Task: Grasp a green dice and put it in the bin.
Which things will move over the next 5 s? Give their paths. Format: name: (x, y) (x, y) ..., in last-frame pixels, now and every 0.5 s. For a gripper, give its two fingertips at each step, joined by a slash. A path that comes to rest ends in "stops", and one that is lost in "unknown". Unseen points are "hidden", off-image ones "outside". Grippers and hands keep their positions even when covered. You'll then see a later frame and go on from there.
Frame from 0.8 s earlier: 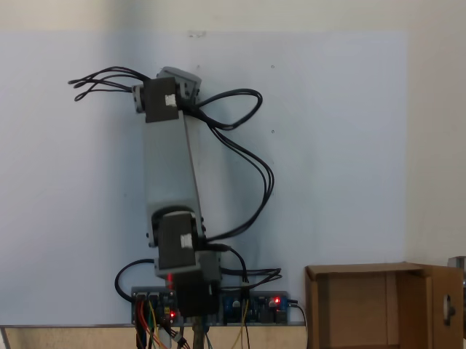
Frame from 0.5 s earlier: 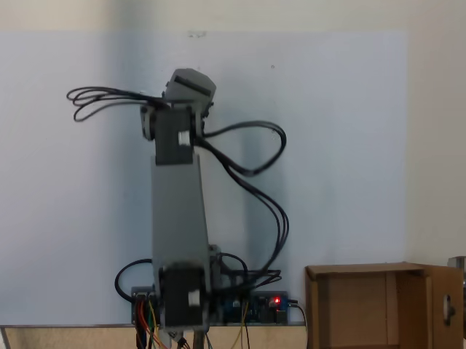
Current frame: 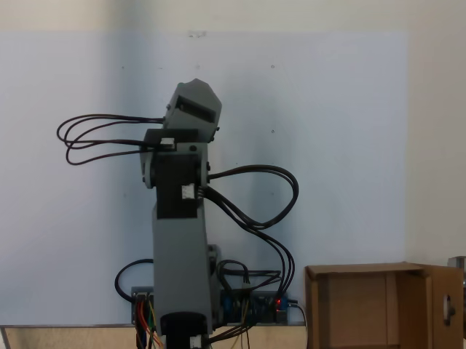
green dice: hidden hidden hidden hidden (237, 100) (328, 168) (404, 240) (383, 286) (359, 314) (353, 293) (350, 289)
gripper: (196, 87)/(186, 106) (213, 88)/(201, 105) (211, 91)/(200, 108) (211, 91)/(200, 109) (245, 89)/(231, 104) (396, 156)/(373, 158) (435, 244)/(411, 241) (397, 309)/(374, 306) (383, 317)/(360, 314) (420, 325)/(374, 318) (450, 167)/(402, 174)

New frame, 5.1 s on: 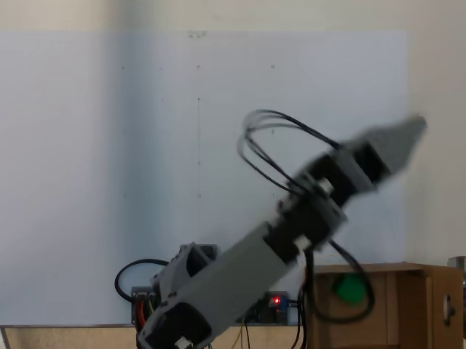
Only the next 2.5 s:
gripper: (425, 116)/(381, 131) outside/(221, 25) (208, 39)/(201, 65) (210, 95)/(203, 113) (210, 121)/(204, 134) (213, 136)/(207, 139)

